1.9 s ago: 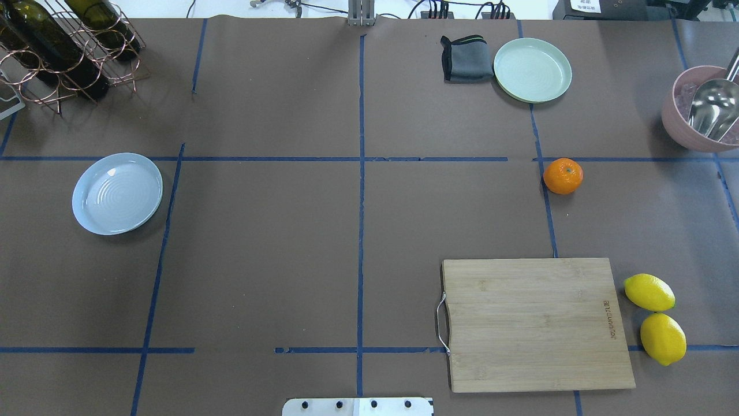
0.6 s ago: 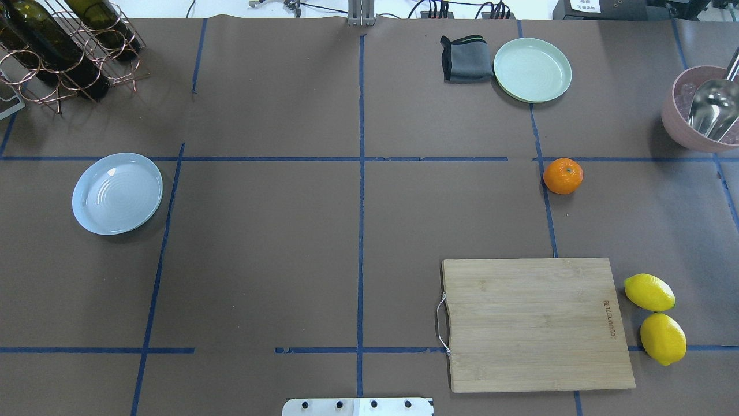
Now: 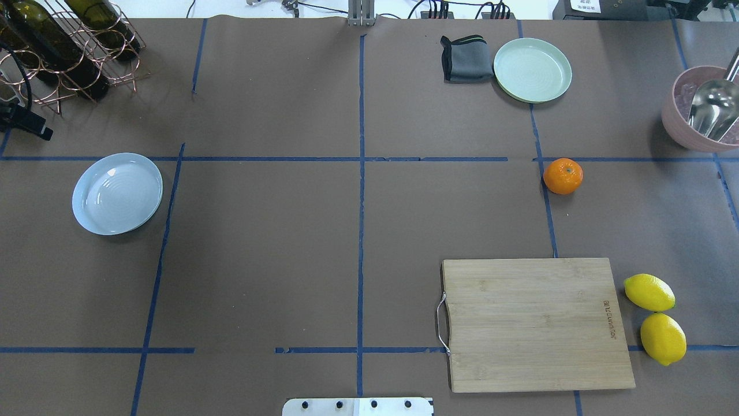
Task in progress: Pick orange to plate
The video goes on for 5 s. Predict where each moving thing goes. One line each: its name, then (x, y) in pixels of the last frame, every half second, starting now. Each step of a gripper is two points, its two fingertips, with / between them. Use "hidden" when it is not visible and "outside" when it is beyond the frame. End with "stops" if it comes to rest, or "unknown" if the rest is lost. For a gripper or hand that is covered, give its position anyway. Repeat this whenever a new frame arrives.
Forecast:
light blue plate: (118, 193) (118, 193) (118, 193) (118, 193) (118, 193) (118, 193) (120, 195) (125, 199) (127, 187) (172, 159) (244, 152)
robot's left gripper: (9, 129)/(49, 137) (29, 159)/(70, 162) (43, 174)/(82, 176) (50, 181)/(87, 183) (58, 187)/(94, 188) (67, 188)/(93, 188) (83, 186)/(86, 186) (83, 188)/(84, 188) (75, 186)/(76, 186) (112, 151)/(113, 151) (242, 174)/(243, 173)
robot's right gripper: outside outside outside outside outside outside outside outside outside (732, 102)/outside (645, 118)/(687, 127)

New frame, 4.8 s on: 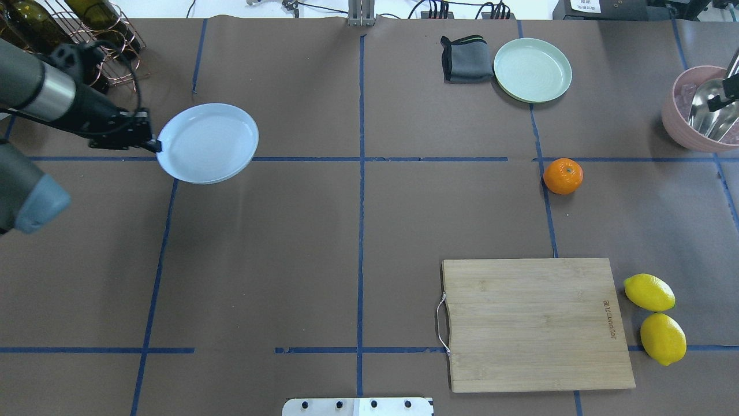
light blue plate: (208, 143) (284, 163) (361, 182) (364, 188) (359, 193) stops
orange: (562, 176) (562, 176) (562, 176) (562, 176) (562, 176) (562, 176) (562, 176) (562, 176) (561, 173) (533, 149) (478, 154)
robot's left gripper: (180, 154)/(181, 153) (293, 191)/(294, 191) (323, 198)/(324, 197) (315, 198)/(321, 195) (278, 180)/(312, 163) (260, 173)/(297, 156) (257, 172)/(294, 154) (257, 172)/(294, 154) (257, 171)/(294, 153) (235, 162)/(273, 148) (136, 136)/(176, 134)
robot's right gripper: (689, 110)/(732, 117) (607, 129)/(649, 138) (577, 136)/(618, 145) (564, 145)/(605, 153) (555, 164)/(597, 166) (549, 165)/(590, 164) (544, 170)/(584, 169) (543, 177)/(583, 174) (545, 175)/(578, 172) (518, 148)/(551, 146) (445, 145)/(479, 150)

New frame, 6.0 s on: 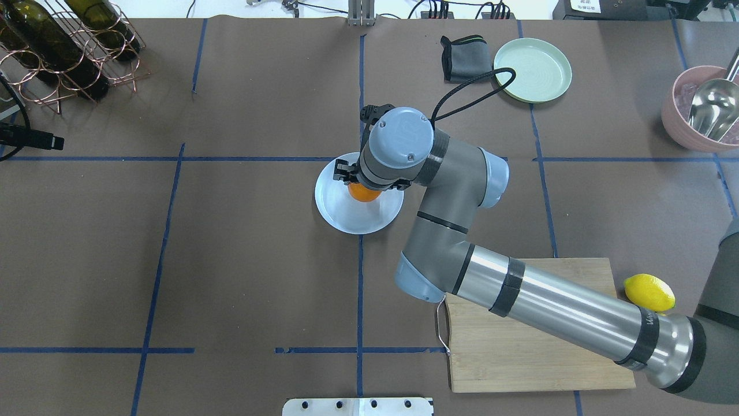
robot's left gripper: (18, 136)/(61, 144) (11, 136)/(54, 144) outside/(14, 140) outside outside outside stops
robot's right gripper: (350, 180)/(384, 186) (345, 178)/(385, 184) (386, 147)/(432, 149) (526, 120)/(575, 114) (671, 107)/(717, 97) outside outside outside outside outside outside

